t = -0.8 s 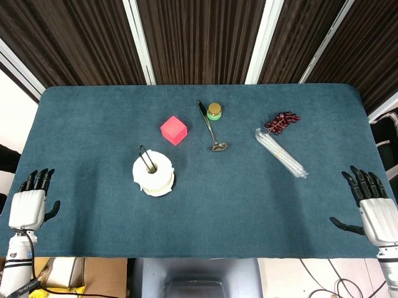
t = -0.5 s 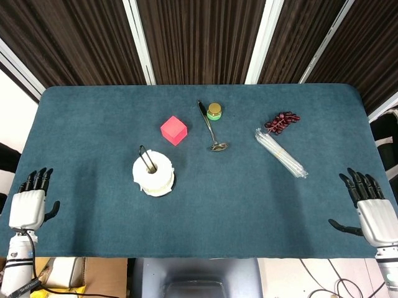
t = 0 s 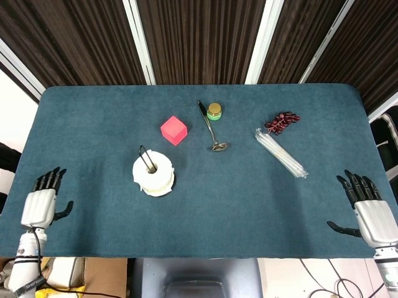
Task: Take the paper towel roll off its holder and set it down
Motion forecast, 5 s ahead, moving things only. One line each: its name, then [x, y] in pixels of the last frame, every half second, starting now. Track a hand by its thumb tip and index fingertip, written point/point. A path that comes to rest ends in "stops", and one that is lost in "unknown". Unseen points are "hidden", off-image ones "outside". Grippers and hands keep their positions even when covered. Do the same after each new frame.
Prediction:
white paper towel roll: [154, 173] [154, 173] [155, 173] [158, 173] [160, 173] [152, 170] [127, 143] [81, 127] [64, 151] [78, 180] [86, 188]
black wire towel holder: [154, 172] [154, 172] [154, 172] [156, 171] [159, 170] [155, 172] [146, 166] stops
left hand: [72, 201]/[65, 169] [113, 197]/[106, 165] [143, 194]/[137, 162] [155, 190]/[147, 157] [159, 188]/[148, 157] [149, 184]/[139, 153] [122, 165]/[113, 124] [80, 153]/[63, 108] [65, 174]/[47, 133] [79, 197]/[63, 165] [89, 202]/[71, 173]
right hand: [327, 222]/[337, 176] [328, 224]/[337, 177] [330, 224]/[341, 177] [335, 222]/[348, 175] [335, 222]/[348, 175] [333, 223]/[347, 176] [331, 223]/[344, 176] [330, 224]/[341, 177] [328, 224]/[338, 178] [327, 225]/[336, 178] [326, 225]/[334, 179]

